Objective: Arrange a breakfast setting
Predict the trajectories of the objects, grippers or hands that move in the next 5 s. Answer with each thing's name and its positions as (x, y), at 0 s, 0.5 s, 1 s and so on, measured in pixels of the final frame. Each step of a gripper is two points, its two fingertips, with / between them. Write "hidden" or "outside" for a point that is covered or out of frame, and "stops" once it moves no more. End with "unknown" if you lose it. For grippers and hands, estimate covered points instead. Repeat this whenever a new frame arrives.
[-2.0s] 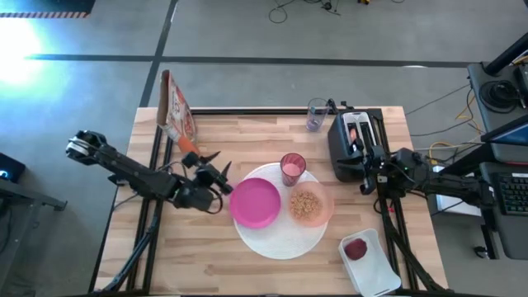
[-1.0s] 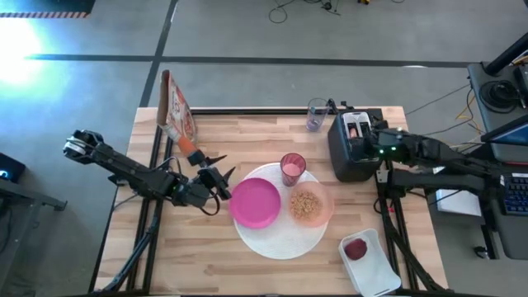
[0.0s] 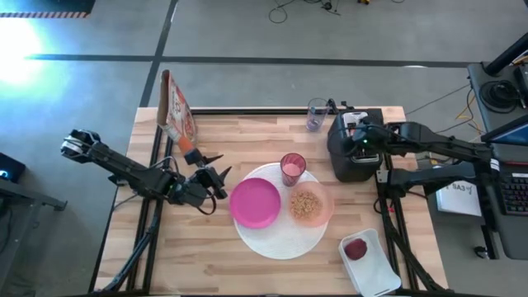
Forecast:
bagel half: hidden hidden hidden hidden hidden hidden (355, 129) (343, 122) (303, 154) (276, 181) (265, 198)
robot's right gripper: (348, 142)/(356, 140) (349, 139)/(356, 137) (350, 139)/(356, 138) (352, 141)/(357, 139) (352, 141)/(355, 141) (354, 140)/(357, 140) (355, 127)/(357, 126) (343, 119)/(345, 118) (299, 147)/(300, 145) (273, 180)/(273, 178) (264, 197)/(264, 194)

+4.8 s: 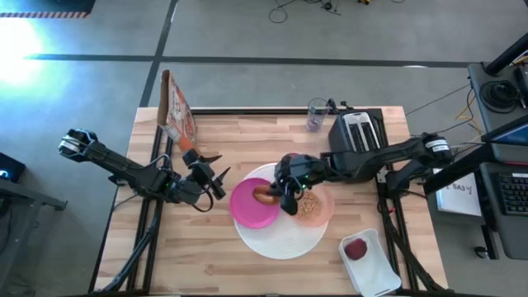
bagel half: (266, 195) (262, 202) (260, 204) (258, 206) stops
robot's left gripper: (223, 156)/(230, 166) (223, 155)/(231, 165) (225, 154)/(233, 163) (227, 154)/(235, 163) (227, 155)/(235, 164) (238, 171)/(242, 183) (238, 171)/(242, 182) (237, 169)/(241, 181) (234, 167)/(238, 179) stops
robot's right gripper: (267, 192)/(267, 189) (262, 201)/(262, 198) (260, 200)/(259, 198) (256, 198)/(255, 194) (258, 200)/(256, 190) (287, 214)/(285, 206) (320, 224)/(323, 218) (340, 236)/(347, 227) (360, 254)/(364, 243) (356, 250)/(357, 237) (358, 260)/(359, 248)

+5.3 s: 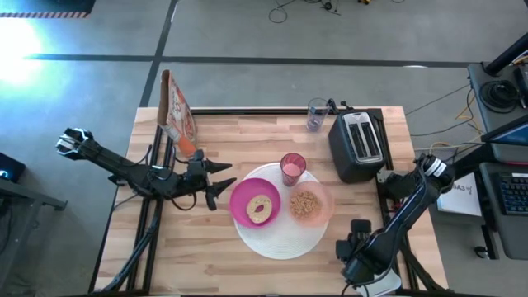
white rectangular container: (370, 263) (370, 261) (372, 258) (372, 257) (373, 256) stops
robot's right gripper: (357, 260)/(356, 247) (354, 253)/(352, 241) (352, 249)/(351, 238) (350, 248)/(349, 241) (352, 251)/(353, 237) (360, 253)/(360, 239) (373, 252)/(373, 238) (374, 256)/(375, 242) (374, 259)/(377, 244) (382, 266)/(384, 248) (382, 267)/(383, 249)

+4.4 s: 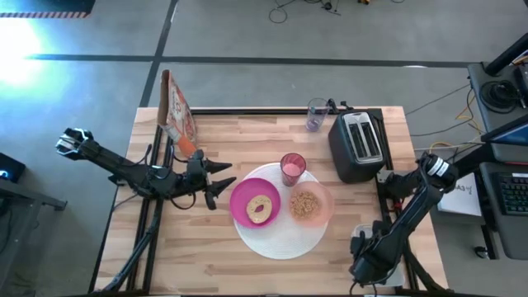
red apple: hidden hidden hidden hidden hidden hidden hidden hidden (337, 233) (306, 224) (278, 193)
robot's right gripper: (381, 266)/(384, 248) (382, 267)/(383, 249) (378, 272)/(380, 253) (381, 271)/(385, 254) (384, 262)/(389, 246) (385, 250)/(388, 236) (382, 250)/(384, 241) (381, 264)/(382, 255) (363, 257)/(364, 248) (306, 233)/(308, 224) (278, 195)/(282, 187)

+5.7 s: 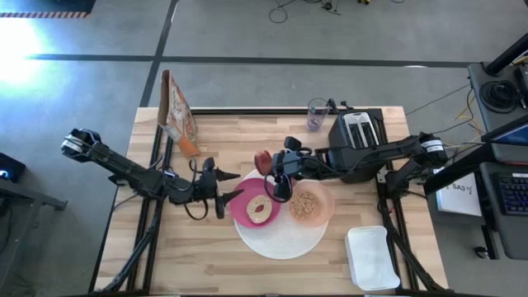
red apple: (263, 163) (262, 166) (262, 170) (264, 170) (264, 170) (263, 173) (260, 181) (259, 190) stops
robot's left gripper: (241, 176)/(244, 188) (247, 175)/(251, 189) (246, 158)/(256, 171) (246, 160)/(257, 171) (243, 172)/(246, 185) (252, 182)/(255, 199) (249, 174)/(252, 192) (253, 179)/(254, 198) (255, 179)/(256, 198) (261, 180)/(262, 197) (263, 182)/(263, 196)
robot's right gripper: (267, 170)/(269, 162) (267, 172)/(268, 163) (268, 175)/(267, 166) (271, 175)/(270, 167) (270, 175)/(270, 166) (271, 174)/(270, 166) (266, 186)/(264, 177) (262, 195)/(259, 187) (259, 193)/(258, 188) (260, 189)/(258, 185) (262, 189)/(261, 185)

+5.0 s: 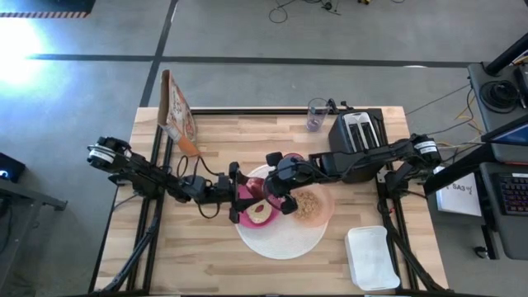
red apple: (256, 187) (254, 165) (259, 162) (263, 163) (264, 164) (267, 166) (269, 169) stops
robot's left gripper: (263, 182)/(263, 196) (255, 162)/(261, 174) (253, 154)/(261, 162) (263, 158)/(271, 166) (261, 159)/(270, 167) (266, 162)/(274, 170) (268, 166)/(276, 174) (266, 163)/(277, 174) (263, 158)/(274, 168) (247, 160)/(259, 170) (246, 174)/(252, 189)
robot's right gripper: (262, 189)/(261, 185) (275, 177)/(274, 172) (282, 168)/(283, 163) (293, 162)/(294, 158) stops

